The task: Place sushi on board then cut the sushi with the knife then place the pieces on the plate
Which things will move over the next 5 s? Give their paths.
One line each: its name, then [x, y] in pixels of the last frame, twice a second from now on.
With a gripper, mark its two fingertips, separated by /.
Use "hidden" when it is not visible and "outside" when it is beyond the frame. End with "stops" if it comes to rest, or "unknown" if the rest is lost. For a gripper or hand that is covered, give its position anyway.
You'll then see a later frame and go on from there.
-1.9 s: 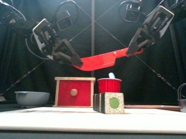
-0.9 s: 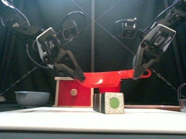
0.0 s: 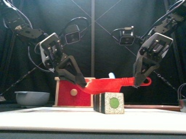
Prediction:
red plastic knife: [113, 86] [113, 85] [113, 83] [113, 85] [113, 92] [113, 98] [112, 101] [112, 91] [113, 81] [114, 81] [114, 85]
left gripper: [85, 86]/[83, 86] [85, 85]/[83, 85] [85, 82]/[83, 82] [85, 86]/[83, 85] [85, 93]/[83, 92] [84, 99]/[82, 99] [84, 102]/[82, 101] [84, 91]/[83, 91] [85, 82]/[83, 81] [85, 82]/[83, 82] [84, 87]/[82, 86]
right gripper: [136, 86]/[136, 87] [136, 85]/[136, 87] [136, 84]/[136, 86] [137, 85]/[136, 86] [137, 92]/[136, 93] [137, 100]/[136, 100] [135, 102]/[134, 102] [134, 92]/[133, 93] [137, 81]/[136, 83] [139, 81]/[138, 83] [139, 85]/[138, 86]

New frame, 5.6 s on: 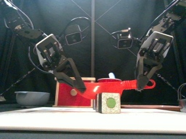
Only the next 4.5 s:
red plastic knife: [114, 89] [113, 98] [115, 98] [114, 88] [114, 77] [116, 79] [117, 82] [118, 90] [121, 100] [121, 92]
toy sushi piece with green centre: [110, 103] [110, 103] [111, 102] [111, 103] [111, 103] [111, 103] [111, 103] [111, 103] [113, 103] [114, 104]
left gripper: [84, 91]/[82, 91] [82, 100]/[81, 100] [81, 100]/[80, 100] [82, 89]/[80, 88] [82, 77]/[80, 77] [84, 81]/[82, 81] [85, 86]/[83, 85] [85, 93]/[83, 92] [82, 102]/[81, 101] [82, 96]/[80, 95]
right gripper: [140, 89]/[139, 91] [140, 99]/[139, 100] [142, 99]/[141, 100] [141, 89]/[140, 90] [141, 78]/[139, 80] [145, 79]/[144, 81] [147, 81]/[145, 83] [149, 90]/[148, 92] [155, 102]/[152, 102] [156, 93]/[153, 94]

